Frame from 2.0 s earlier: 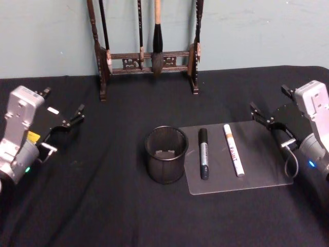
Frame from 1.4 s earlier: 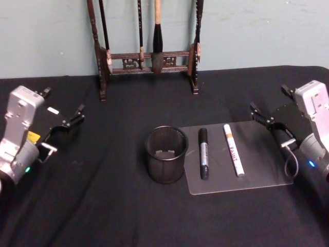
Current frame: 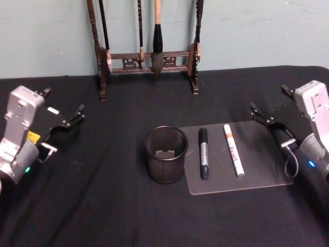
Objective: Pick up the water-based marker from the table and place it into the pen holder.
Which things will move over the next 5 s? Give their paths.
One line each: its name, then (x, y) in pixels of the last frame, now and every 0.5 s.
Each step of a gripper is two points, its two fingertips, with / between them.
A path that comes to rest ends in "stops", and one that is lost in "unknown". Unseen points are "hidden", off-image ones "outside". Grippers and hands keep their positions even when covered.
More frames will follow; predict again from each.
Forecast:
robot's right gripper: (254, 107)/(284, 91) (254, 107)/(284, 91) (250, 111)/(280, 94) (236, 123)/(263, 108) (222, 135)/(248, 121) (220, 148)/(245, 134) (222, 151)/(247, 136) (222, 151)/(246, 137) (220, 150)/(245, 136) stops

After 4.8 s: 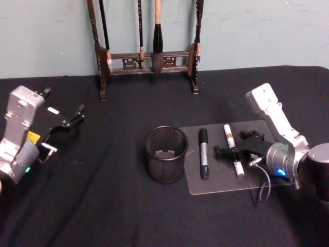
white paint marker: (234, 150) (234, 150) (235, 150) (236, 149) (239, 124) (223, 105) (203, 93) (184, 103) (166, 113) (158, 118) (159, 129)
robot's right gripper: (219, 151)/(243, 136) (220, 150)/(241, 137) (226, 146)/(236, 140) (229, 145)/(234, 142) (230, 119)/(235, 115) (223, 92)/(228, 88) (191, 84)/(197, 80) (160, 97)/(165, 93) (151, 111)/(156, 106) (150, 115)/(154, 110) (149, 115)/(155, 109)

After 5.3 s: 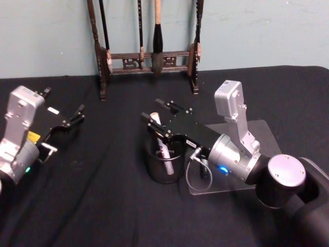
robot's right gripper: (145, 118)/(157, 106) (142, 121)/(164, 99) (166, 95)/(193, 74) (206, 111)/(233, 97) (203, 137)/(228, 122) (194, 145)/(218, 131) (191, 149)/(215, 134) (191, 150)/(215, 136) (191, 152)/(215, 137) (192, 152)/(215, 138) (196, 149)/(209, 141)

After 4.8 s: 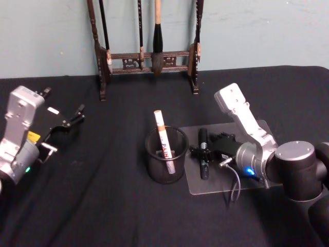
black marker: (204, 154) (210, 152) (210, 152) (209, 129) (200, 112) (177, 109) (163, 115) (158, 121) (158, 140) (160, 145) (160, 145)
robot's right gripper: (194, 150)/(212, 139) (200, 146)/(207, 143) (200, 145)/(206, 142) (198, 121)/(204, 116) (194, 101)/(200, 96) (167, 102)/(173, 96) (153, 107)/(159, 102) (150, 114)/(155, 109) (149, 116)/(155, 110) (143, 120)/(160, 104) (142, 118)/(164, 96)

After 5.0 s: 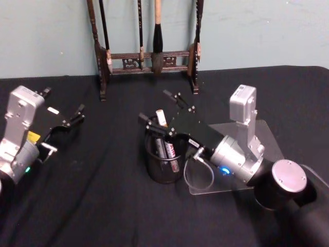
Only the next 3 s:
robot's right gripper: (142, 118)/(164, 96) (174, 97)/(200, 77) (219, 103)/(249, 87) (226, 119)/(255, 103) stops

